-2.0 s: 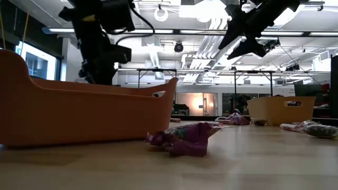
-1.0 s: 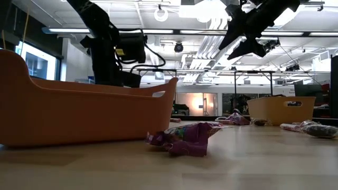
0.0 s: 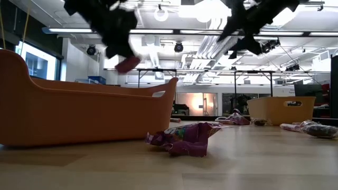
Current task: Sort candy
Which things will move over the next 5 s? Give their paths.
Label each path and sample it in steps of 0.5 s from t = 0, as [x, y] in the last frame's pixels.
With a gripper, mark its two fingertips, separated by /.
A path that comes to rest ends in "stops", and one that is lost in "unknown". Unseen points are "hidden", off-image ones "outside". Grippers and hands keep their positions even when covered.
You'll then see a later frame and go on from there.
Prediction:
purple candy packet: [127, 64] [187, 33] [208, 26] [204, 31] [204, 32] [203, 33] [205, 33] [225, 45] [273, 82] hidden hidden
robot's left gripper: [139, 62]/[140, 62] [195, 27]/[195, 27] [213, 20]/[213, 20] [211, 24]/[211, 24] [209, 27]/[209, 27] [207, 29]/[207, 29] [207, 27]/[207, 27] [191, 31]/[197, 27] [150, 40]/[155, 35] [131, 41]/[136, 34] [131, 43]/[136, 36]
robot's right gripper: [216, 42]/[223, 53] [216, 9]/[218, 24] [211, 14]/[216, 28] [203, 18]/[208, 31] [205, 20]/[206, 24] [204, 17]/[206, 25] [206, 25]/[206, 25] [223, 36]/[223, 36] [275, 78]/[275, 78] [268, 88]/[276, 88] [237, 99]/[241, 99]

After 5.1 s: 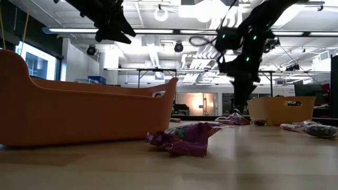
orange plastic bin: [79, 108] [79, 108] [79, 108] [79, 108] [79, 108] [79, 108] [85, 108] [129, 109] [182, 110] stops
purple candy packet: [238, 119] [239, 120] [243, 74] [270, 85] hidden hidden hidden hidden hidden hidden hidden
robot's left gripper: [131, 43]/[136, 36] [131, 43]/[135, 37] [131, 43]/[135, 37] [115, 48]/[115, 37] [35, 34]/[28, 20] outside outside outside [87, 94]/[87, 94] outside outside
robot's right gripper: [237, 107]/[240, 106] [239, 123]/[241, 121] [246, 74]/[246, 74] [272, 88]/[276, 87] [248, 86]/[259, 87] [237, 82]/[247, 84] [233, 80]/[243, 84] [233, 80]/[242, 84] [232, 80]/[241, 84] stops

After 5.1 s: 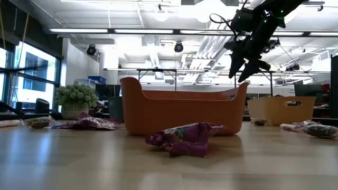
orange plastic bin: [182, 110] [194, 110] [212, 110] stops
purple candy packet: [84, 123] [84, 123] [84, 123] [84, 123] [84, 123] [84, 123] [84, 123] [84, 123] [121, 107] [180, 86] [238, 66]
purple candy packet: hidden [97, 131] [128, 130] stops
purple candy packet: [104, 124] [104, 124] [106, 124] [107, 124] [110, 125] [114, 125] stops
purple candy packet: hidden [108, 127] [138, 126] stops
robot's left gripper: outside [100, 106]/[100, 106] outside outside [19, 130]/[19, 130] [112, 80]/[112, 80] [82, 102]/[81, 100] [73, 132]/[70, 136] [98, 79]/[98, 78] [186, 42]/[187, 41] [245, 59]/[246, 58]
robot's right gripper: [230, 79]/[239, 83] [230, 78]/[238, 83] [229, 78]/[237, 82] [227, 77]/[236, 81] [224, 75]/[233, 80] [224, 75]/[233, 80] [224, 75]/[233, 79] [224, 75]/[233, 79] [224, 75]/[233, 79] [213, 40]/[219, 49] [228, 14]/[233, 24]

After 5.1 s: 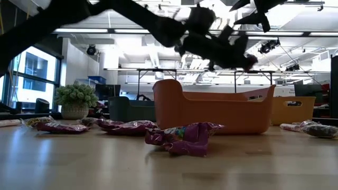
yellow plastic bin: [281, 111] [281, 111] [281, 111] [282, 111] [283, 111] [277, 110] [256, 110] [238, 110] stops
purple candy packet: [250, 62] [264, 70] [264, 93] [264, 98] [264, 99] [260, 97] [246, 94] [236, 92] [236, 92] [236, 92] hidden
robot's left gripper: [250, 64]/[251, 64] [263, 64]/[268, 60] [262, 84]/[273, 74] [257, 49]/[259, 36] [199, 25]/[200, 20] outside outside outside outside outside outside
robot's right gripper: [228, 13]/[233, 24] [228, 11]/[232, 23] [229, 15]/[234, 26] [230, 22]/[236, 31] [257, 62]/[263, 64] [264, 104]/[264, 104] [231, 110]/[231, 110] [204, 92]/[204, 92] [230, 46]/[230, 46] [255, 87]/[255, 87] [236, 96]/[236, 96]

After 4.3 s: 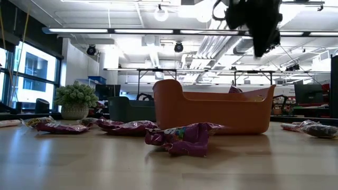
purple candy packet: [115, 126] [115, 126] [115, 126] [115, 126] [115, 126] [116, 125] [118, 125] [127, 117] [161, 78] [187, 66] [197, 84]
robot's left gripper: outside outside outside outside [98, 25]/[98, 25] [80, 99]/[80, 99] [107, 114]/[104, 114] [117, 127]/[116, 128] [153, 71]/[153, 71] [205, 68]/[208, 67] [177, 75]/[182, 71]
robot's right gripper: [257, 61]/[257, 61] [245, 97]/[245, 97] [226, 87]/[226, 87] [212, 72]/[212, 72] [181, 36]/[181, 36] [161, 33]/[164, 44] [167, 20]/[171, 35] [170, 21]/[174, 36] outside outside outside

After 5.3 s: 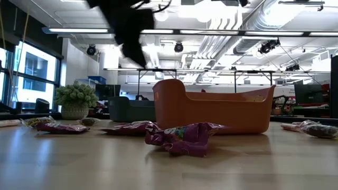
purple candy packet: [62, 128] [62, 128] [62, 128] [62, 128] [62, 128] [62, 128] [62, 128] [68, 125] [122, 103] [183, 43] hidden
purple candy packet: [138, 126] [138, 126] [133, 119] [161, 56] hidden hidden hidden hidden hidden hidden hidden
robot's left gripper: [145, 71]/[146, 66] [129, 118]/[126, 116] [128, 130]/[128, 130] [166, 58]/[166, 58] [212, 67]/[217, 65] [175, 66]/[177, 60] [76, 99]/[68, 94] [63, 132]/[52, 134] [115, 101]/[115, 101] [181, 53]/[181, 53] [200, 67]/[204, 66]
robot's right gripper: outside outside/[212, 1] outside/[213, 3] outside/[212, 2] outside/[212, 2] outside/[213, 6] [203, 9]/[209, 18] [201, 14]/[207, 23] [201, 13]/[207, 22] outside/[217, 8] outside/[218, 9]

